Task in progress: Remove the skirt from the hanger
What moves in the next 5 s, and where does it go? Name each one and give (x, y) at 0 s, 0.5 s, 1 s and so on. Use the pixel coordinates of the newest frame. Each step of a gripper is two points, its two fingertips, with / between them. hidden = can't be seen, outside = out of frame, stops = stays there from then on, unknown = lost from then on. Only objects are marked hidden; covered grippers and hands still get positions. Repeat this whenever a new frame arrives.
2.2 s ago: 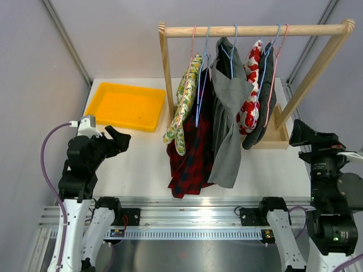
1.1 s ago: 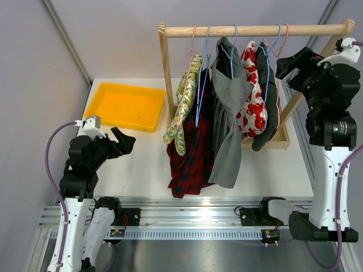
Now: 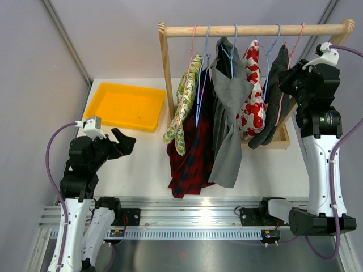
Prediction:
dark dotted skirt: (274, 97) (278, 91) (289, 125) (269, 155) (268, 165) (274, 174) (270, 184) (197, 175) (121, 157) (139, 149) (143, 133)
white skirt with red flowers: (251, 95) (252, 94) (254, 93) (260, 85) (267, 86) (258, 92) (251, 98) (253, 99) (257, 100) stops
grey pleated skirt: (229, 112) (229, 112) (229, 112) (227, 112) (220, 112) (220, 112) (220, 112) (218, 113) (217, 114) (219, 113) (220, 113)
pink wire hanger: (286, 76) (304, 68) (314, 111) (298, 138) (285, 150) (311, 126) (338, 102) (331, 96) (313, 88) (306, 79) (305, 79)
robot's left gripper: (117, 142)/(135, 139) (117, 131)/(135, 129) (195, 95)/(213, 113) (249, 142)/(260, 170) (261, 158)/(261, 158) (228, 206)/(228, 206) (188, 209)/(188, 209) (174, 151)/(174, 152) (107, 107)/(107, 107) (147, 106)/(147, 106) (98, 65)/(98, 65)
robot's right gripper: (281, 74)/(281, 74) (297, 66)/(297, 66) (303, 107)/(303, 107) (287, 153)/(287, 153) (278, 164)/(278, 164) (307, 140)/(307, 140) outside (329, 98)/(329, 98) (312, 90)/(312, 90) (300, 79)/(300, 79) (302, 79)/(302, 79)

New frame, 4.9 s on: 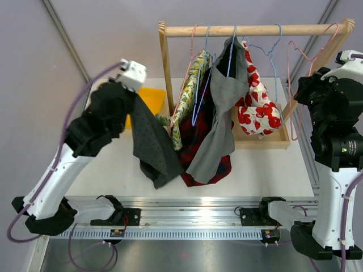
dark dotted skirt: (152, 143) (115, 102) (128, 106) (138, 106) (139, 105) (136, 107) stops
white skirt with red flowers: (258, 99) (256, 100) (252, 99) (253, 97) (251, 93) (255, 97) (254, 92) (251, 90) (250, 98) (250, 89) (254, 95)
pink wire hanger: (305, 79) (303, 79) (302, 79) (297, 65) (294, 59) (300, 67) (299, 63) (298, 61) (299, 67) (303, 62) (303, 60)
blue wire hanger: (269, 73) (269, 73) (268, 73) (268, 70) (266, 63) (268, 66) (267, 66) (267, 66) (266, 68) (266, 65) (274, 70)
blue wire hanger: (229, 68) (229, 68) (229, 68) (229, 66) (228, 60) (229, 62) stops
robot's left gripper: (121, 87)/(121, 87) (113, 51)/(113, 51) (117, 77)/(136, 76) (128, 108)/(150, 108) (129, 135)/(150, 136) (127, 144)/(149, 145) (129, 144)/(150, 146) (129, 145)/(150, 147) (128, 146)/(150, 148) (128, 146)/(150, 148) (133, 109)/(157, 114)
robot's right gripper: (303, 79)/(303, 79) (301, 79)/(301, 79) (300, 81)/(300, 81) (296, 61)/(296, 61) (291, 59)/(291, 59) (290, 67)/(298, 69) (302, 70)/(328, 83) (268, 61)/(293, 58) (253, 66)/(272, 66) (258, 75)/(258, 75) (266, 76)/(266, 76)

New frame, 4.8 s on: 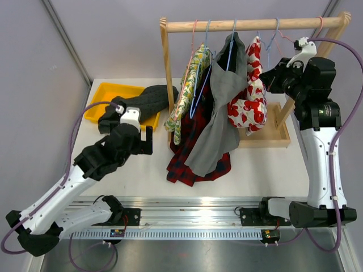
white skirt with red flowers: (250, 93) (260, 99) (259, 110) (263, 109) (264, 122) (236, 159) (201, 192) (182, 174) (145, 129) (126, 106) (127, 108)
pink wire hanger: (302, 61) (304, 60) (302, 62) (302, 62) (303, 62) (304, 64) (305, 63) (304, 63) (306, 65) (306, 68) (306, 69)
blue wire hanger: (267, 67) (282, 76) (282, 99) (285, 99) (289, 94) (286, 77) (277, 62) (272, 63) (272, 71) (272, 74) (274, 73)
robot's left gripper: (128, 138)/(151, 140) (178, 106)/(198, 123) (250, 129)/(263, 155) (261, 138)/(269, 158) (253, 158)/(253, 158) (206, 194)/(206, 194) (179, 199)/(179, 199) (150, 145)/(150, 146) (116, 74)/(117, 74) (124, 72)/(125, 72) (115, 93)/(135, 93)
robot's right gripper: (262, 76)/(262, 76) (273, 89)/(273, 89) (271, 105)/(271, 105) (274, 107)/(274, 107) (275, 107)/(275, 107) (278, 86)/(278, 86) (270, 68)/(270, 68) (264, 70)/(264, 70) (263, 80)/(263, 80) (265, 83)/(265, 83) (261, 89)/(280, 95)

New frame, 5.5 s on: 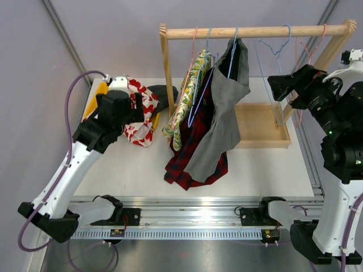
grey pleated skirt: (221, 113) (221, 113) (221, 113) (232, 114) (242, 115) (243, 117) (242, 116) (243, 117) (245, 120) (246, 116) (248, 115)
pink wire hanger: (305, 71) (305, 70) (306, 68) (309, 70) (314, 72) (318, 74) stops
blue wire hanger: (276, 73) (276, 73) (276, 73) (277, 73) (277, 76) (277, 79) (276, 79) (276, 80) (277, 78) stops
blue wire hanger: (231, 69) (231, 69) (231, 69) (243, 67) (254, 67) (256, 68) (258, 68) (261, 68) (261, 65) (264, 62) (268, 62)
robot's left gripper: (114, 111)/(138, 110) (108, 150)/(131, 148) (111, 151)/(133, 150) (111, 151)/(134, 149) (118, 100)/(144, 103) (213, 93)/(234, 111) (246, 122)/(261, 138) (255, 138)/(255, 139) (257, 194)/(257, 194) (238, 180)/(257, 208) (235, 140)/(247, 150)
robot's right gripper: (270, 77)/(292, 82) (230, 61)/(249, 64) (221, 63)/(238, 65) (239, 63)/(239, 63) (248, 66)/(248, 66) (251, 67)/(251, 67) (251, 67)/(251, 67) (254, 66)/(254, 66) (258, 62)/(258, 62) (257, 58)/(257, 58) (261, 59)/(261, 59)

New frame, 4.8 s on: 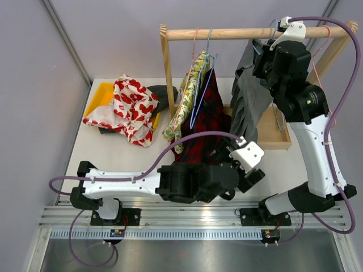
grey pleated skirt: (248, 116) (249, 114) (251, 111) (253, 116) (260, 154) (265, 185) (268, 192) (270, 192) (269, 191) (265, 190) (260, 181)
pink wire hanger: (319, 73) (318, 72) (317, 71) (313, 71) (302, 71) (303, 74) stops
blue wire hanger: (266, 62) (271, 61) (275, 59) (278, 65) (276, 107) (276, 137) (280, 143) (284, 144) (283, 144) (279, 144) (275, 141)
robot's left gripper: (234, 149)/(255, 170) (250, 144)/(250, 144) (242, 200)/(242, 200) (223, 193)/(240, 214) (211, 121)/(236, 138) (210, 87)/(233, 101) (218, 93)/(237, 109) (222, 93)/(237, 107) (235, 104)/(242, 114) (238, 112)/(238, 112) (247, 99)/(247, 99)
robot's right gripper: (260, 58)/(260, 58) (265, 59)/(265, 59) (265, 71)/(265, 71) (272, 60)/(272, 60) (271, 99)/(271, 99) (265, 133)/(265, 133) (273, 139)/(273, 139) (274, 140)/(274, 140) (274, 140)/(274, 140) (274, 140)/(274, 140) (263, 136)/(263, 136)

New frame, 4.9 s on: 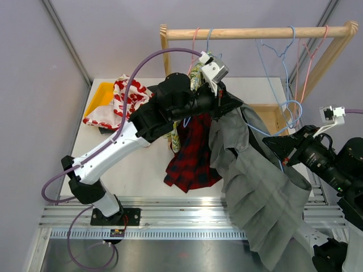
grey pleated skirt: (259, 182) (265, 176) (248, 166) (256, 201) (238, 217) (223, 215) (207, 205) (162, 172) (135, 148) (122, 112) (119, 111)
pink wire hanger: (304, 74) (305, 74) (305, 74) (307, 73) (309, 73) (309, 73) (309, 72) (309, 73) stops
blue wire hanger: (275, 142) (278, 137) (278, 121) (270, 109) (260, 80) (251, 65) (248, 70) (258, 74) stops
robot's left gripper: (242, 102)/(242, 102) (232, 88)/(232, 88) (216, 76)/(216, 76) (248, 138)/(248, 138) (215, 176)/(215, 176) (198, 176)/(198, 176) (179, 158)/(179, 158) (141, 115)/(141, 115) (109, 77)/(109, 77) (67, 24)/(67, 24) (114, 72)/(114, 72)
robot's right gripper: (265, 137)/(265, 137) (271, 133)/(271, 133) (280, 134)/(280, 134) (275, 103)/(275, 103) (260, 66)/(260, 66) (251, 49)/(251, 49) (248, 60)/(248, 60) (249, 67)/(274, 72) (261, 75)/(287, 81) (251, 88)/(275, 93) (243, 101)/(264, 104)

